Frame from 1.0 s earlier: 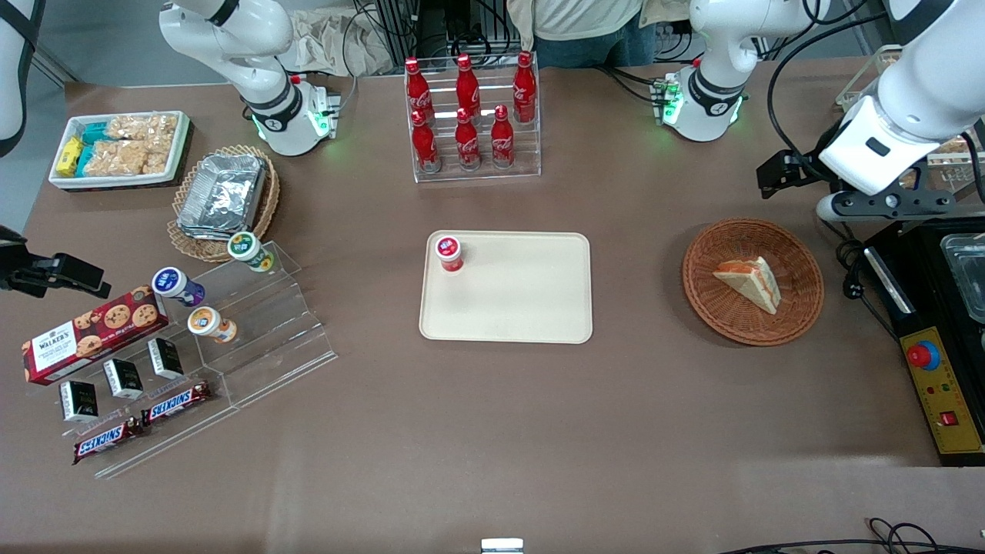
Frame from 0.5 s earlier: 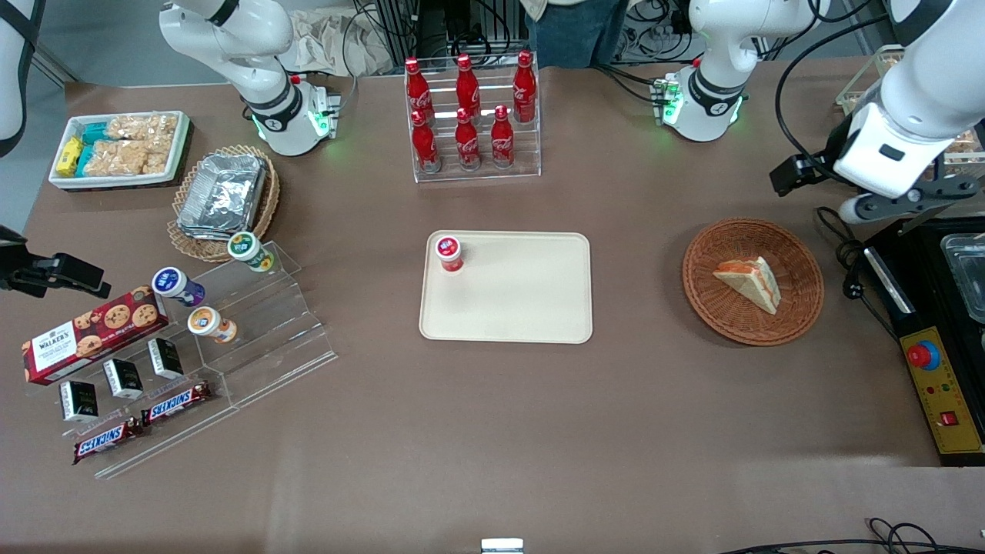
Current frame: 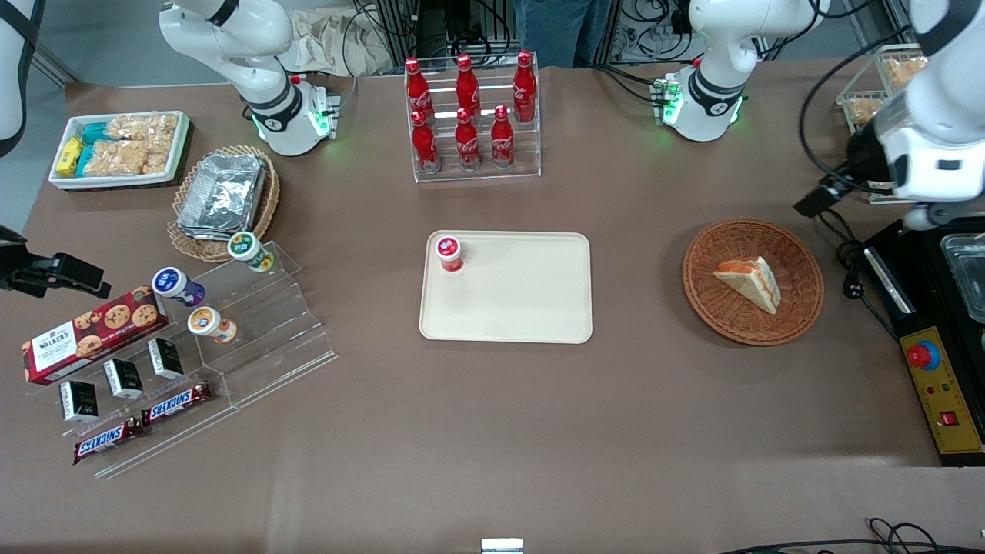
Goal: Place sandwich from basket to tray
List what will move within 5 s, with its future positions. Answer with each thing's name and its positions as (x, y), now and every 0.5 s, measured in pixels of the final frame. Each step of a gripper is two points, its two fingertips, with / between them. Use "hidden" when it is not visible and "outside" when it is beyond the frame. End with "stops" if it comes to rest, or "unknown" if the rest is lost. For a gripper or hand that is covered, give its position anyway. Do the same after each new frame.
triangular sandwich: (749, 283) (749, 283) (749, 283) (751, 284) (752, 286) (750, 286) (703, 269) (653, 254) (576, 282) (566, 285) (565, 286)
gripper: (806, 210)/(848, 172) (785, 249)/(815, 215) (761, 280)/(787, 247) (749, 290)/(773, 258) (745, 287)/(765, 261) (758, 282)/(769, 270) (762, 234)/(773, 230) (642, 228)/(653, 227) (574, 253)/(583, 254) (565, 259)/(574, 260) (554, 261)/(581, 263)

